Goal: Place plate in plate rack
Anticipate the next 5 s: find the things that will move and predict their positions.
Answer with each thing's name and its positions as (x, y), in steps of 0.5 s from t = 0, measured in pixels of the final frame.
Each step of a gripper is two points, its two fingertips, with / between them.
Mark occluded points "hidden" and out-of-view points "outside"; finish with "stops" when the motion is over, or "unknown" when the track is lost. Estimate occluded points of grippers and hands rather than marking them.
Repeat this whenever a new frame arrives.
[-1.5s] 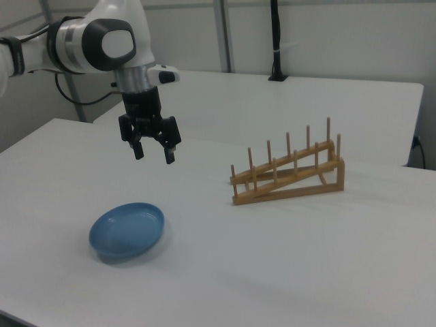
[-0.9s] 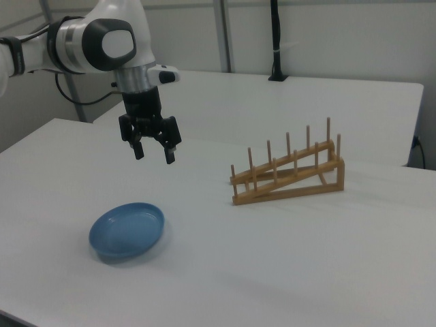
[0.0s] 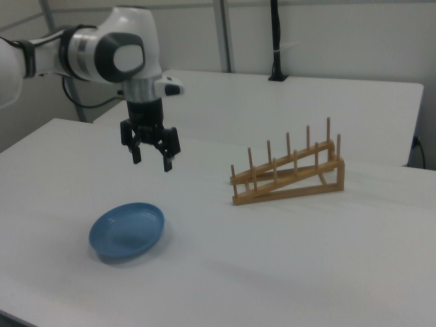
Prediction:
blue plate: (127, 231) (127, 231) (127, 231) (127, 230) (127, 228) (132, 204) (161, 173) (209, 143) (252, 116) (274, 108) (296, 99)
gripper: (167, 169)/(139, 162) (180, 205)/(150, 200) (172, 223)/(154, 221) (169, 228)/(155, 227) (164, 226)/(158, 226) (162, 201)/(159, 201) (177, 165)/(175, 165) (228, 127)/(226, 128) (268, 101)/(267, 102) (289, 90)/(288, 90) (302, 85)/(301, 86)

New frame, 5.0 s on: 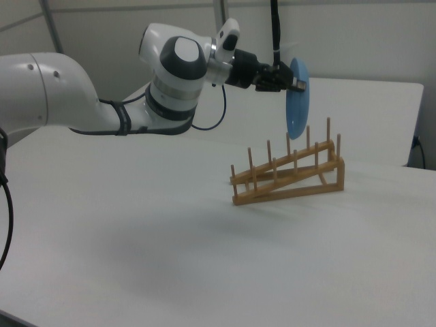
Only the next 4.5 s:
blue plate: (298, 99) (301, 103) (305, 108) (307, 117) (308, 129) (309, 135) (310, 140) stops
gripper: (303, 86)/(302, 86) (307, 100)/(306, 101) (311, 96)/(310, 96) (315, 105)/(314, 106) (315, 115)/(314, 116) (316, 120)/(311, 124) (313, 116)/(306, 121) (299, 96)/(289, 99) (235, 102)/(218, 95) (167, 143)/(146, 134)

